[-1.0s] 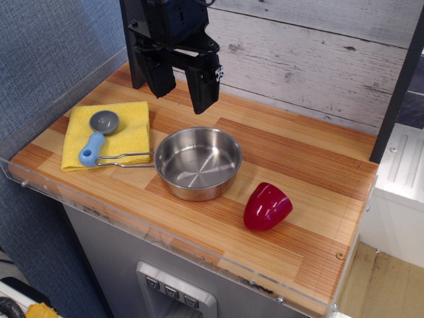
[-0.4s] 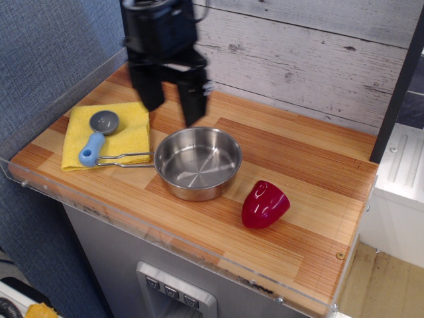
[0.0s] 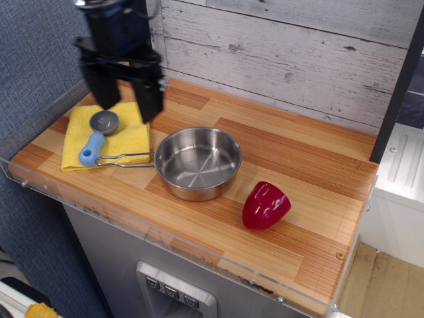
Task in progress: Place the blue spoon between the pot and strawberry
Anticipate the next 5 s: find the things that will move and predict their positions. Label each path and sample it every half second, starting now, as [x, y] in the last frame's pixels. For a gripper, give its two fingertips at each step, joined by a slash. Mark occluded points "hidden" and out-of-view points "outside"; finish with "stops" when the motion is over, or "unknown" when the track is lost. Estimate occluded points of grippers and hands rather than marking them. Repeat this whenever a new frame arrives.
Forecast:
blue-handled spoon with gray scoop: [98, 137] [98, 137] [98, 137] [98, 137] [98, 137] [101, 140] [100, 138] [135, 120] [200, 101] [287, 117] [293, 132]
black robot gripper: [109, 105]/[150, 119] [69, 112]/[112, 126] [54, 120]/[97, 132] [57, 130]/[98, 142] [60, 141]/[99, 152] [80, 148]/[104, 155] [83, 146]/[101, 151] [120, 130]/[139, 135] [189, 112]/[207, 115] [274, 127]/[294, 131] [277, 140]/[297, 149]

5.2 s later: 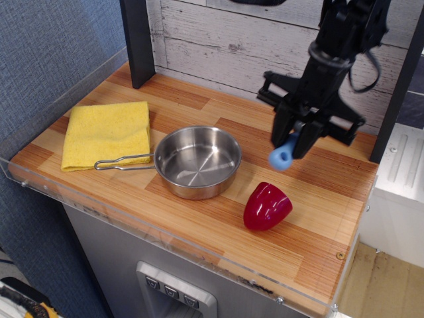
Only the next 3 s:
blue-handled spoon with gray scoop: [296, 138] [270, 150] [259, 156] [262, 156] [266, 156] stops
black robot gripper: [278, 146]/[298, 156] [253, 159]/[274, 169] [245, 166]/[266, 174] [249, 166]/[269, 173] [252, 165]/[275, 172] [249, 155]/[289, 165] [236, 103]/[287, 123]

